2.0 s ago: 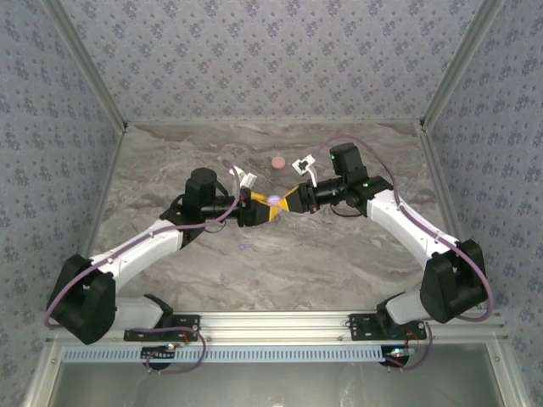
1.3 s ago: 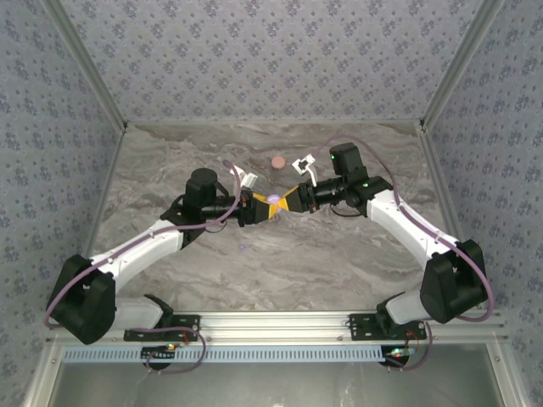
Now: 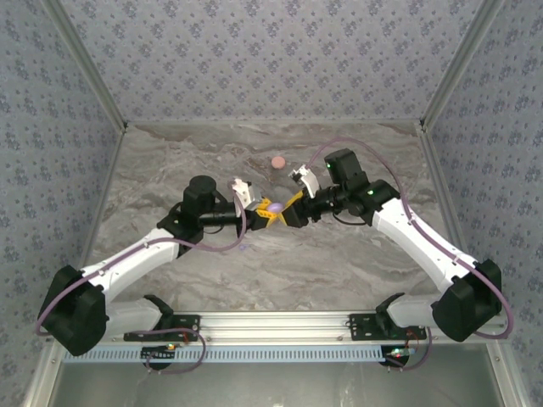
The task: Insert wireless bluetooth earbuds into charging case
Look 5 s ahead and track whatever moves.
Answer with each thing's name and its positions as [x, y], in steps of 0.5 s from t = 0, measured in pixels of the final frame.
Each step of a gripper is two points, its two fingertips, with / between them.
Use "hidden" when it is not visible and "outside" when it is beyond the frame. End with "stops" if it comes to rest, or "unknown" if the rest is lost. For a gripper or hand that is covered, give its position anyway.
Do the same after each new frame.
robot's right gripper: [277, 212]/[285, 202] [279, 209]/[288, 199] [281, 202]/[291, 193] [282, 201]/[293, 191] [282, 201]/[294, 190] [277, 212]/[284, 203] [276, 209]/[280, 204] [279, 205]/[282, 201] stops

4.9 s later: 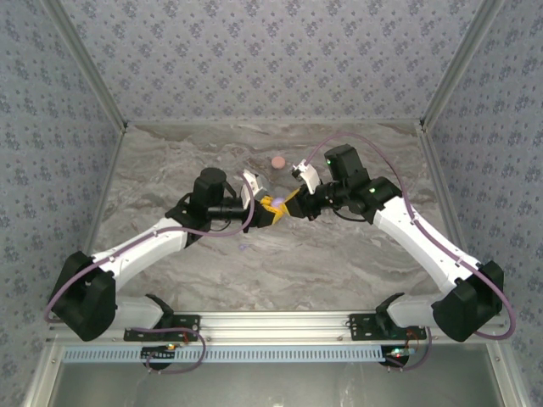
robot's right gripper: [280, 202]/[282, 199] [279, 203]/[281, 201] [277, 206]/[279, 203] [278, 205]/[280, 201] [280, 204]/[287, 195] [280, 203]/[288, 194] [276, 212]/[283, 202] [278, 209]/[280, 205] [279, 205]/[281, 202] stops

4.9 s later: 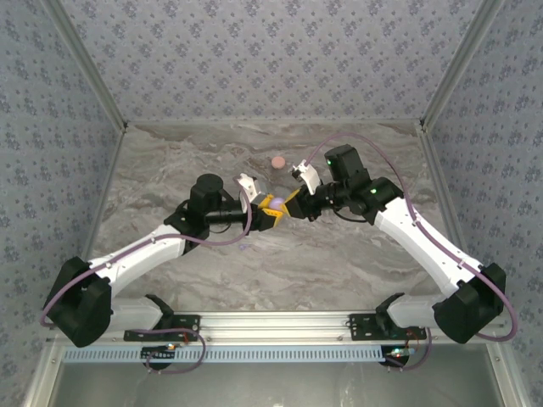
purple charging case: [277, 204] [277, 206] [277, 208] [278, 209] [279, 210] [274, 204] [261, 202] [245, 210] [239, 212] stops
robot's left gripper: [281, 204]/[284, 214] [281, 206]/[283, 213] [281, 209]/[283, 215] [282, 211]/[283, 216] [283, 214]/[284, 220] [281, 207]/[283, 212] [263, 205]/[266, 208] [245, 212]/[249, 216] [239, 214]/[243, 218] stops
robot's right gripper: [281, 202]/[283, 199] [281, 203]/[283, 200] [279, 206]/[281, 203] [279, 208]/[285, 199] [282, 200]/[291, 190] [287, 195]/[301, 185] [293, 201]/[304, 196] [267, 213]/[272, 211] [251, 216]/[257, 212] [249, 220]/[255, 216] [253, 221]/[255, 219]

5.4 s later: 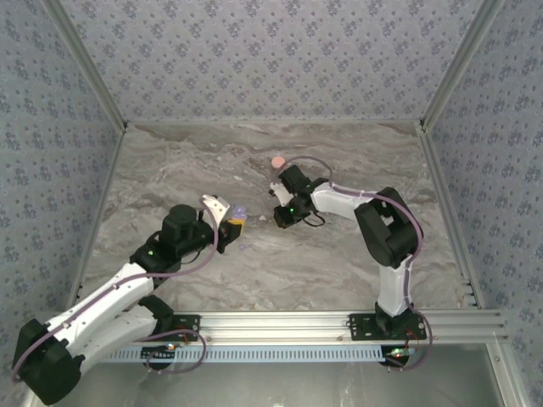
purple charging case: [238, 214] [243, 215] [243, 215] [243, 215] [243, 215] [244, 215] [253, 215] [261, 216] [268, 216] [273, 214] [275, 210]
robot's left gripper: [240, 217]/[243, 220] [244, 217]/[248, 220] [244, 217]/[248, 221] [244, 217]/[248, 221] [244, 217]/[248, 221] [244, 217]/[248, 221] [250, 217]/[253, 220] [264, 222]/[267, 225] [272, 219]/[275, 222] [277, 216]/[280, 219] [282, 208]/[285, 211]
robot's right gripper: [275, 218]/[277, 217] [297, 221]/[301, 219] [292, 221]/[302, 219] [292, 221]/[300, 219] [293, 221]/[300, 219] [294, 221]/[300, 219] [295, 220]/[299, 219] [298, 220]/[302, 220] [292, 203]/[296, 202] [280, 193]/[284, 192] [272, 193]/[276, 191]

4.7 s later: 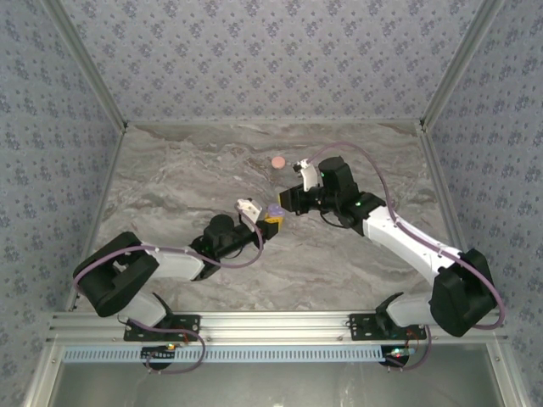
purple charging case: [275, 213] [275, 208] [273, 207] [271, 206] [268, 205] [259, 201] [230, 198] [223, 202] [220, 203] stops
small purple earbud: hidden hidden hidden hidden hidden [260, 203] [231, 199] [223, 204] [221, 205] stops
robot's left gripper: [279, 214]/[282, 217] [281, 206]/[285, 209] [281, 205]/[284, 208] [279, 203]/[283, 206] [277, 203]/[281, 206] [262, 203]/[267, 206] [229, 197]/[235, 200] [222, 203]/[228, 206] [219, 204]/[225, 207] stops
robot's right gripper: [276, 193]/[280, 191] [271, 193]/[274, 191] [270, 193]/[274, 191] [268, 195]/[272, 192] [266, 198]/[275, 192] [282, 189]/[295, 183] [278, 213]/[291, 208] [251, 231]/[257, 225] [239, 245]/[246, 236] [235, 250]/[244, 238] [238, 247]/[244, 237]

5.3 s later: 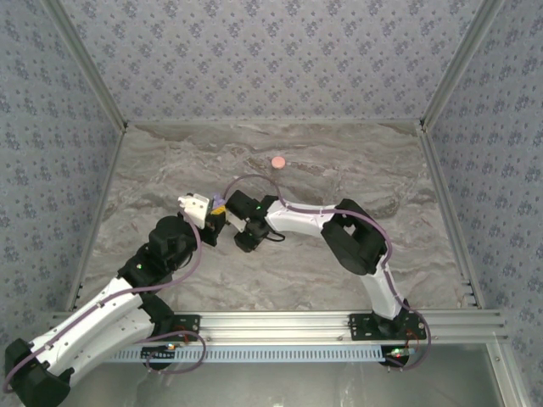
purple charging case: [218, 203] [218, 203] [219, 203] [219, 203] [219, 203] [219, 204] [220, 204] [221, 204] [223, 205] [232, 208] [242, 211]
small purple earbud: [219, 204] [219, 204] [220, 205] [220, 205] [220, 205] [220, 206] [221, 206] [221, 206] [223, 207] [233, 210] [243, 214]
robot's left gripper: [216, 203]/[223, 206] [217, 203]/[224, 207] [218, 204]/[225, 207] [218, 204]/[225, 207] [217, 204]/[225, 207] [218, 204]/[226, 207] [219, 204]/[226, 208] [219, 205]/[226, 208] [219, 204]/[227, 207] [227, 205]/[234, 208] [245, 213]/[251, 217]
robot's right gripper: [241, 241]/[246, 235] [271, 223]/[277, 219] [278, 222]/[286, 218] [278, 228]/[289, 221] [286, 228]/[295, 222] [281, 229]/[293, 222] [276, 223]/[287, 217] [279, 225]/[287, 220] [281, 223]/[287, 220] [282, 222]/[287, 220] [287, 220]/[291, 218]

